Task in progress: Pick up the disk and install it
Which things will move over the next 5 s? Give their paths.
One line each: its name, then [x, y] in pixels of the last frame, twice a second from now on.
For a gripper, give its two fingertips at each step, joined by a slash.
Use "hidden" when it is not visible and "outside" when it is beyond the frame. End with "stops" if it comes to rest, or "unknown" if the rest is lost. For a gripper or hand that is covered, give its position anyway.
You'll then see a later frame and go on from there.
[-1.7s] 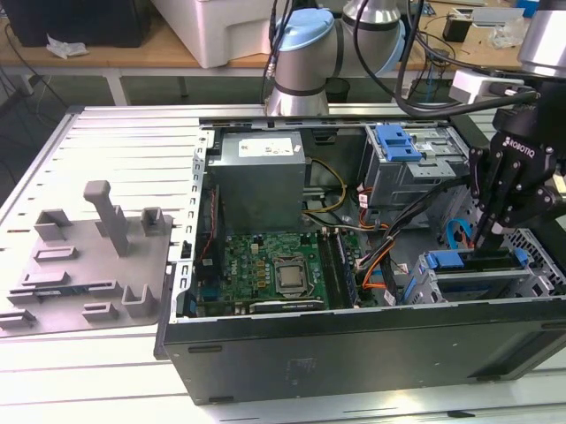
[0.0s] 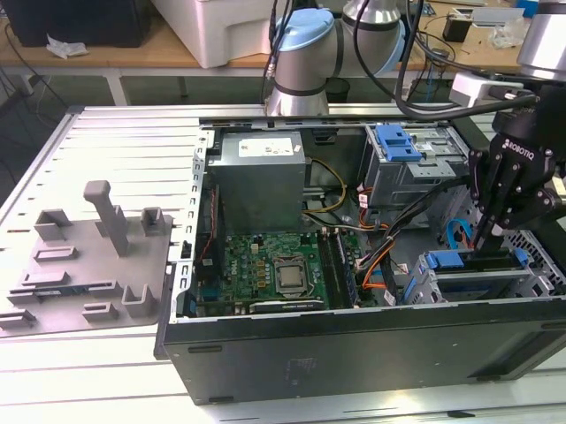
gripper: [483, 245]/[486, 248] [483, 245]/[486, 249] [483, 246]/[486, 249] [483, 247]/[486, 250] [483, 247]/[486, 250] [483, 247]/[486, 250] [478, 242]/[491, 255] [474, 240]/[490, 257] [467, 238]/[482, 255] [464, 234]/[480, 251] [463, 233]/[471, 242]

